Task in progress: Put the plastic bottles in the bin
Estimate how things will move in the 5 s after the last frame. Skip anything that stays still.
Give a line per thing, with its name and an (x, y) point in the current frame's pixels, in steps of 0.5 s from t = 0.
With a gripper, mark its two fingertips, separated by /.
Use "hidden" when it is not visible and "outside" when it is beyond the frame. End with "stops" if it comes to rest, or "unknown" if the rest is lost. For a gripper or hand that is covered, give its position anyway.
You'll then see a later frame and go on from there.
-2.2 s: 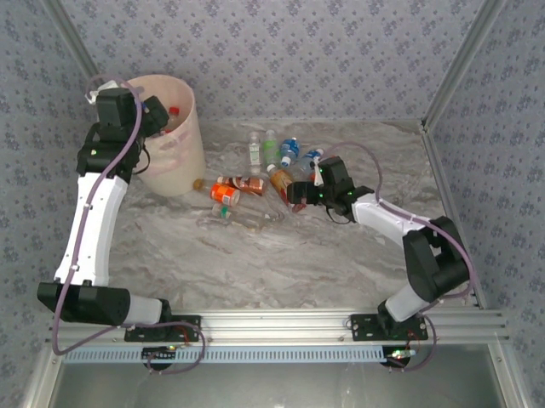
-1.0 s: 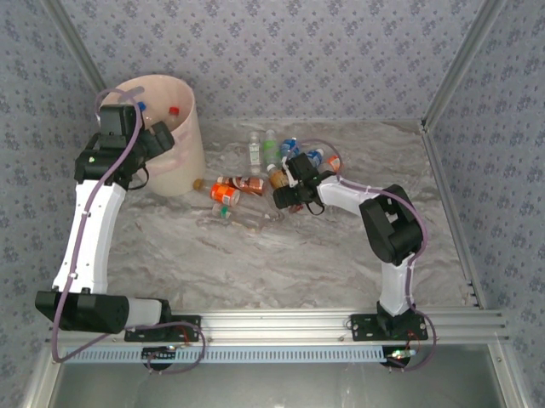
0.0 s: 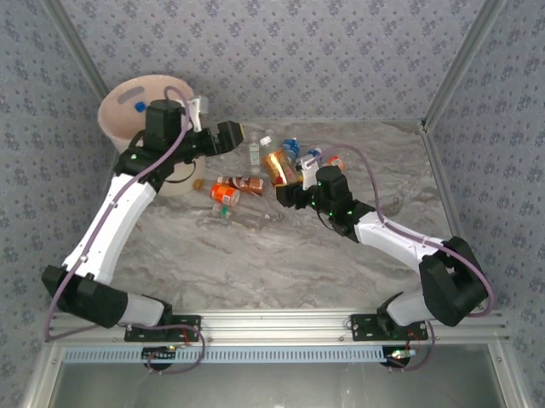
amber tea bottle: (279, 167) (264, 167) (229, 141) (195, 115) (160, 89) (158, 106) (159, 125) (160, 130) (160, 130) (159, 132) hidden
robot's left gripper: (216, 136)/(240, 129) (236, 143)/(254, 136) (247, 141)/(254, 138) (222, 123)/(229, 119) (123, 65)/(133, 59) (127, 84)/(137, 79) (142, 109)/(171, 100) (150, 116)/(180, 103) (163, 113)/(177, 106) (177, 119)/(177, 119) (168, 115)/(171, 114)
robot's right gripper: (277, 182)/(294, 176) (264, 185)/(278, 176) (257, 185)/(271, 176) (261, 185)/(283, 170) (273, 182)/(296, 172) (271, 183)/(295, 174) (271, 185)/(294, 176) stops

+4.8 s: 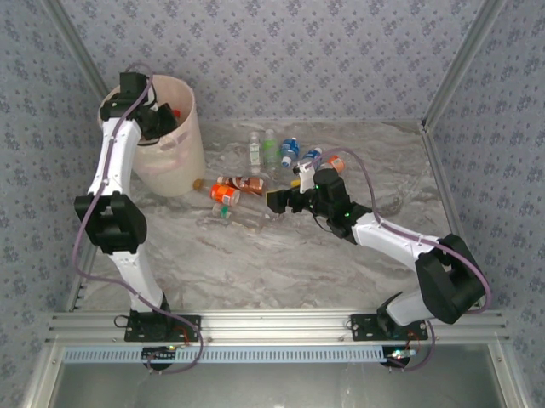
clear bottle with green band: (238, 216) (238, 216) (238, 216) (238, 216) (237, 215) (237, 213) (234, 204) hidden (136, 119) (141, 123) (148, 129)
robot's left gripper: (172, 126)/(172, 126) (161, 110)/(174, 102) (188, 172)/(215, 156) (220, 219)/(241, 196) (232, 229)/(250, 206) (237, 227)/(247, 215) (217, 214)/(230, 206) (199, 132)/(216, 127) (124, 88)/(143, 83) (120, 119)/(146, 114) (121, 119)/(151, 112)
robot's right gripper: (268, 189)/(292, 180) (268, 187)/(292, 178) (277, 185)/(303, 178) (286, 182)/(314, 178) (292, 184)/(319, 181) stops

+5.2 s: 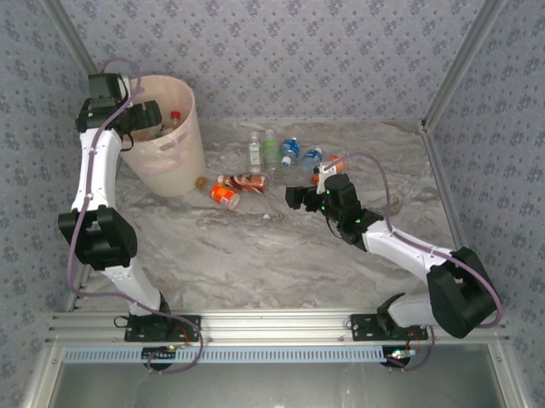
orange-label bottle with gold cap: (218, 193) (218, 193) (218, 193) (218, 193) (218, 193) (218, 193) hidden (227, 180) (250, 144) (224, 100) (189, 88)
robot's left gripper: (121, 119)/(151, 112) (116, 114)/(146, 103) (140, 121)/(172, 106) (201, 168)/(231, 156) (218, 190)/(243, 172) (213, 201)/(234, 182) (218, 206)/(231, 193) (227, 201)/(241, 192) (240, 158)/(257, 156) (213, 117)/(232, 116) (146, 98)/(166, 95)
robot's right gripper: (291, 183)/(318, 181) (291, 184)/(319, 182) (291, 186)/(319, 183) (294, 184)/(323, 183) (300, 184)/(328, 185) (306, 184)/(334, 185) stops

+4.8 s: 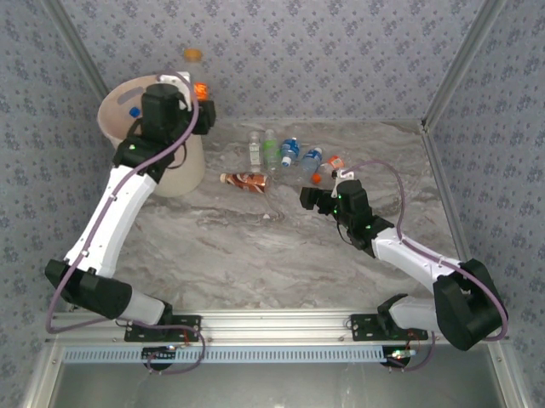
orange-label bottle with gold cap: (198, 84) (177, 93) (164, 100) (161, 114) (161, 120) (160, 119) stops
small bottle with orange cap: (328, 168) (328, 168) (328, 168) (328, 168) (328, 168) (328, 168) (331, 169) (336, 170) (318, 172) (298, 171) (295, 171)
robot's left gripper: (184, 103)/(204, 102) (156, 111)/(175, 110) (145, 111)/(177, 109) (151, 111)/(183, 107) (181, 120)/(209, 113) (185, 136)/(210, 128) (193, 141)/(216, 136) (234, 152)/(256, 153) (267, 161)/(286, 164) (288, 163)/(308, 171) (299, 166)/(309, 172)
robot's right gripper: (307, 185)/(334, 187) (306, 184)/(334, 187) (306, 186)/(333, 188) (304, 186)/(331, 188) (321, 165)/(348, 172) (339, 153)/(358, 170) (337, 145)/(351, 161) (341, 155)/(351, 165) (318, 145)/(328, 153) (300, 139)/(309, 145) (295, 139)/(304, 146)

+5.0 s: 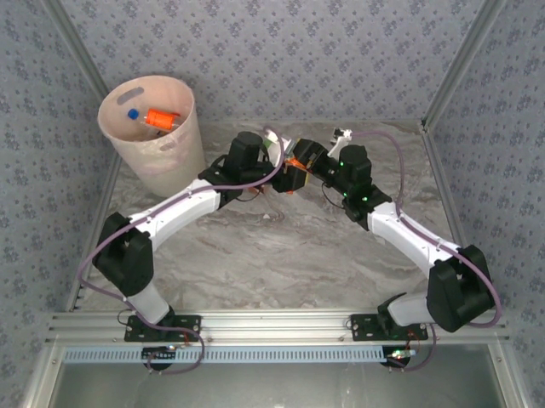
small bottle with orange cap: (295, 171) (288, 167) (233, 149) (178, 131) (134, 116) hidden hidden hidden hidden hidden hidden
robot's left gripper: (299, 166)/(309, 172) (289, 163)/(300, 169) (221, 125)/(238, 129) (126, 96)/(145, 92) (107, 112)/(125, 106) (105, 105)/(140, 94) (161, 107)/(194, 100) (210, 132)/(236, 126) (219, 159)/(242, 152) (209, 159)/(234, 152) (207, 163)/(232, 156)
robot's right gripper: (295, 139)/(304, 146) (308, 136)/(323, 145) (336, 141)/(355, 150) (339, 142)/(357, 151) (343, 141)/(361, 151) (344, 143)/(364, 154) (341, 148)/(362, 159) (334, 165)/(356, 180) (314, 166)/(333, 182) (300, 159)/(314, 178) (300, 156)/(307, 169)

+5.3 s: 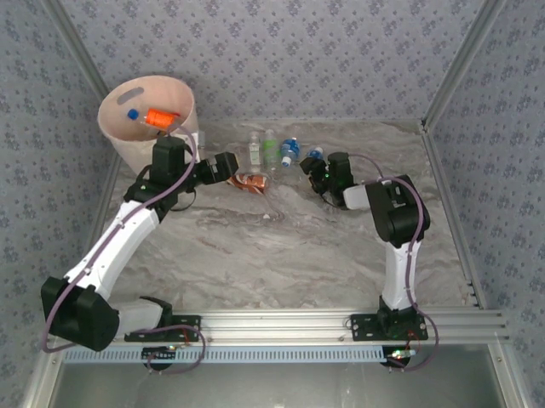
blue-label water bottle: (312, 163) (316, 158) (304, 163) (280, 176) (270, 176) (267, 175) (229, 137) (166, 95) (134, 95) (138, 116) (141, 133)
robot's left gripper: (209, 164)/(234, 157) (221, 163)/(243, 155) (248, 163)/(267, 156) (253, 147)/(274, 140) (263, 152)/(272, 149) (261, 151)/(268, 148) (212, 107)/(219, 104) (120, 71)/(128, 65) (90, 83)/(96, 72) (93, 109)/(106, 78) (122, 103)/(145, 78)
robot's right gripper: (303, 160)/(309, 171) (307, 160)/(316, 169) (295, 173)/(308, 174) (275, 191)/(288, 185) (265, 189)/(278, 182) (258, 195)/(280, 181) (293, 171)/(321, 159) (309, 165)/(337, 162) (310, 165)/(337, 164) (310, 166)/(337, 165) (308, 171)/(334, 173)

